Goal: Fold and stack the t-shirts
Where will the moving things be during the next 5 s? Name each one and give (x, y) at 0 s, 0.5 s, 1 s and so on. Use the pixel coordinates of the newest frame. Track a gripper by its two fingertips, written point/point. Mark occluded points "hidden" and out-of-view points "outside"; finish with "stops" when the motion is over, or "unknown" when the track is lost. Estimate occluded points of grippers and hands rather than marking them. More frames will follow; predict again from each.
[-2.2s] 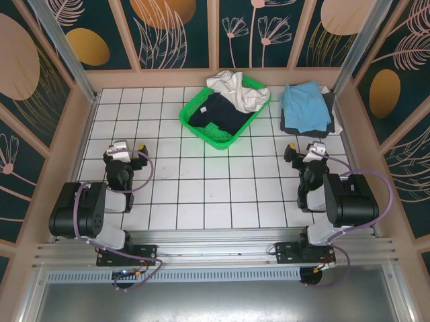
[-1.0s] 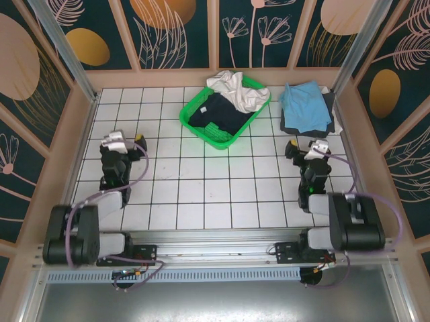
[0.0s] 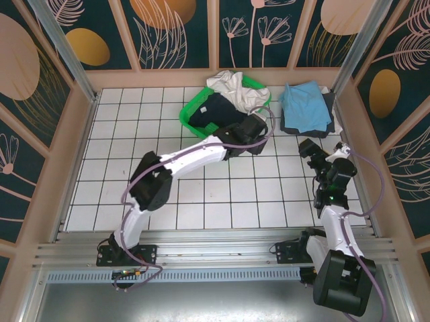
green plastic basket: (225, 111) (225, 111) (212, 107) (174, 109) (137, 110) (100, 112) stops
white printed t-shirt: (239, 91) (239, 91) (221, 87) (181, 89) (140, 91) (99, 93) (99, 93) (99, 93) (99, 93) (99, 93) (109, 89)
navy t-shirt: (220, 113) (220, 113) (207, 112) (172, 115) (137, 118) (102, 121) stops
robot's left gripper: (242, 131)/(259, 140) (229, 131)/(243, 139) (216, 138)/(218, 139) (154, 130)/(156, 131) (127, 130)/(129, 131) (113, 128)/(129, 132) (105, 133)/(123, 134) (110, 122)/(134, 118) (80, 99)/(96, 85) (102, 103)/(109, 95) (100, 98)/(105, 93)
robot's right gripper: (306, 139)/(321, 150) (305, 139)/(320, 150) (305, 139)/(320, 149) (305, 140)/(320, 150) (305, 140)/(320, 151) (304, 141)/(319, 152) (304, 141)/(319, 151) (303, 141)/(318, 151) (296, 141)/(311, 149) stops

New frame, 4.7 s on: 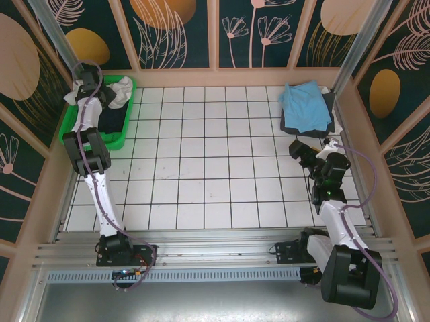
white printed t-shirt: (99, 93) (115, 86) (131, 79) (155, 83) (205, 131) (210, 148) (210, 148) (217, 165) (209, 170) (207, 170) (207, 166)
robot's left gripper: (104, 100)/(108, 95) (102, 99)/(104, 97) (87, 69)/(87, 69) outside (159, 36)/(164, 34) (157, 116)/(176, 109) (195, 137)/(207, 136) (218, 164)/(229, 162) (207, 156)/(224, 152) (228, 134)/(236, 134) (185, 125)/(185, 125)
robot's right gripper: (295, 140)/(311, 148) (295, 140)/(312, 147) (296, 139)/(313, 147) (296, 139)/(313, 146) (295, 139)/(311, 146) (270, 150)/(286, 156) (256, 151)/(268, 155) (240, 119)/(240, 119) (242, 118)/(255, 122) (235, 178)/(248, 178) (208, 174)/(214, 173)

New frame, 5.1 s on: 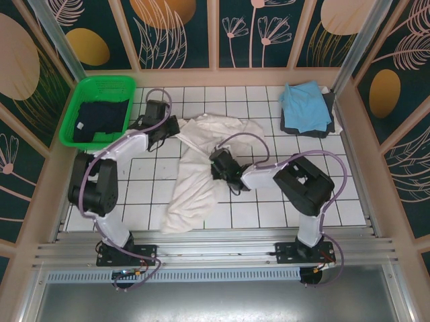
white printed t-shirt: (207, 164) (214, 150) (207, 152) (211, 129) (215, 112) (215, 140) (214, 145) (214, 147) (214, 147) (213, 147) (210, 146)
robot's left gripper: (174, 126)/(175, 126) (155, 146)/(155, 146) (151, 158)/(151, 158) (149, 114)/(149, 114) (134, 64)/(134, 64) (134, 177)/(147, 167) (153, 153)/(162, 148) (169, 145)/(174, 143) (167, 148)/(171, 147) (166, 141)/(166, 141) (161, 139)/(165, 137)
robot's right gripper: (218, 165)/(220, 165) (228, 124)/(241, 122) (241, 183)/(256, 181) (257, 161)/(257, 161) (286, 86)/(286, 86) (264, 163)/(275, 164) (281, 162)/(293, 168) (285, 172)/(297, 179) (290, 171)/(302, 179) (288, 172)/(299, 180) (277, 180)/(288, 187)

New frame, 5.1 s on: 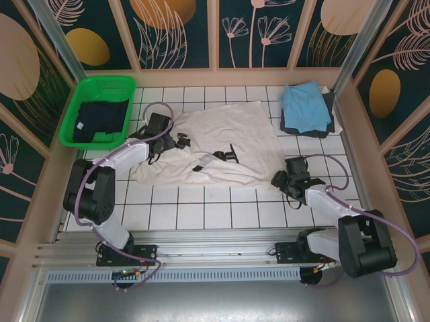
robot's left gripper: (160, 143)/(165, 141) (157, 147)/(165, 145) (161, 154)/(165, 153) (165, 153)/(165, 153) (157, 127)/(157, 127) (157, 133)/(157, 133) (151, 148)/(163, 144) (145, 179)/(157, 172) (155, 183)/(163, 178) (158, 174)/(158, 174) (156, 169)/(156, 169)
robot's right gripper: (277, 180)/(288, 187) (277, 180)/(288, 187) (278, 179)/(288, 185) (279, 179)/(288, 185) (278, 182)/(286, 187) (261, 187)/(271, 191) (268, 188)/(272, 189) (272, 186)/(272, 186) (271, 182)/(271, 182) (265, 186)/(274, 190) (270, 192)/(274, 193)

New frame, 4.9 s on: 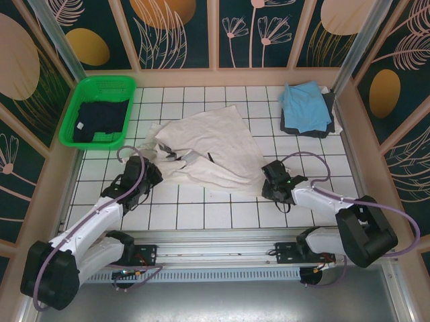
white printed t-shirt: (205, 152) (207, 148) (214, 124) (215, 87) (216, 128) (218, 157) (219, 163) stops
robot's left gripper: (156, 171)/(156, 171) (149, 141)/(149, 141) (135, 57)/(135, 57) (128, 39)/(129, 39) (146, 130)/(146, 130) (147, 177)/(154, 170) (163, 151)/(171, 145) (168, 126)/(175, 122) (169, 114)/(177, 111) (169, 117)/(170, 116) (165, 112)/(166, 111)
robot's right gripper: (268, 191)/(275, 193) (273, 161)/(274, 161) (296, 74)/(296, 74) (305, 41)/(305, 41) (293, 138)/(293, 138) (291, 164)/(298, 169) (260, 154)/(269, 158) (252, 166)/(261, 170) stops

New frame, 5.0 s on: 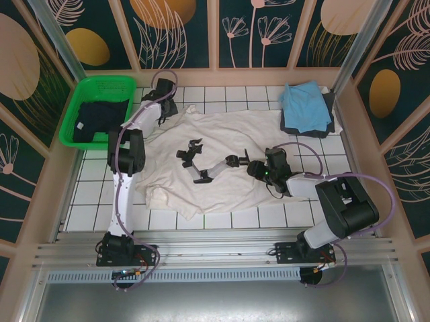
white printed t-shirt: (217, 162) (217, 162) (217, 162) (211, 158) (210, 158) (206, 156) (204, 155) (204, 155) (204, 155) (205, 154) (204, 148)
robot's left gripper: (165, 112)/(166, 112) (163, 120)/(171, 119) (169, 117)/(169, 117) (138, 91)/(150, 88) (152, 133)/(172, 128) (151, 137)/(170, 130) (143, 145)/(163, 137) (132, 191)/(149, 180) (137, 186)/(137, 185) (156, 143)/(166, 137) (162, 116)/(171, 111)
robot's right gripper: (251, 168)/(259, 171) (250, 167)/(258, 170) (249, 166)/(258, 169) (243, 166)/(251, 169) (240, 152)/(250, 154) (269, 121)/(278, 125) (272, 125)/(283, 129) (263, 178)/(275, 182) (254, 163)/(268, 166) (249, 135)/(261, 138) (249, 118)/(261, 121)

